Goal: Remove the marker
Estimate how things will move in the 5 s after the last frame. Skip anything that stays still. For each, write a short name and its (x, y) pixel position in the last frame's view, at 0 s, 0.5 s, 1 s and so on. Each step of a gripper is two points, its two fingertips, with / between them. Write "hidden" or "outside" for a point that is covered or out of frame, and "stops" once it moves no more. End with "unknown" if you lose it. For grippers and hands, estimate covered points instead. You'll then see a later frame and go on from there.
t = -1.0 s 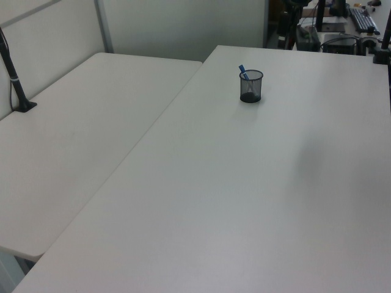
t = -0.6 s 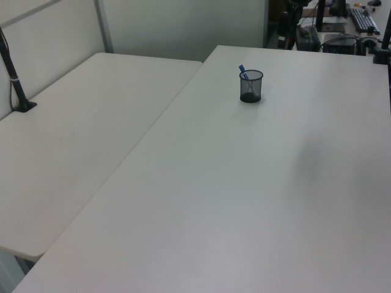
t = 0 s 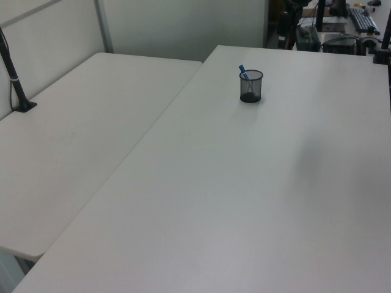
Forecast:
blue and white marker: (248, 81) (248, 81) (248, 81) (248, 81) (248, 81) (248, 81) (248, 81) (249, 79) (251, 54) (272, 48) (280, 102)
gripper: (291, 36)/(282, 47) (291, 36)/(282, 47) (285, 34)/(280, 46) (264, 34)/(257, 46) (248, 48)/(237, 59) (248, 56)/(237, 67) (245, 67)/(237, 76) (240, 69)/(238, 70) (242, 38)/(240, 39) (257, 35)/(255, 36) (263, 95)/(261, 97)

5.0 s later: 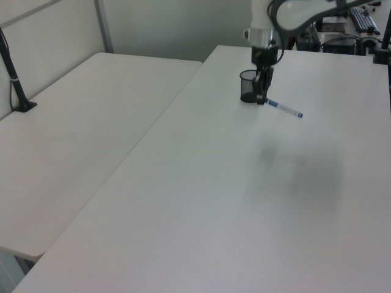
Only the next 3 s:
blue and white marker: (281, 107) (277, 135) (276, 146) stops
gripper: (263, 100)/(261, 102) (259, 132)/(258, 134) (259, 137)/(256, 142) (259, 127)/(250, 140) (264, 90)/(251, 102) (293, 40)/(279, 51) (301, 30)/(287, 40)

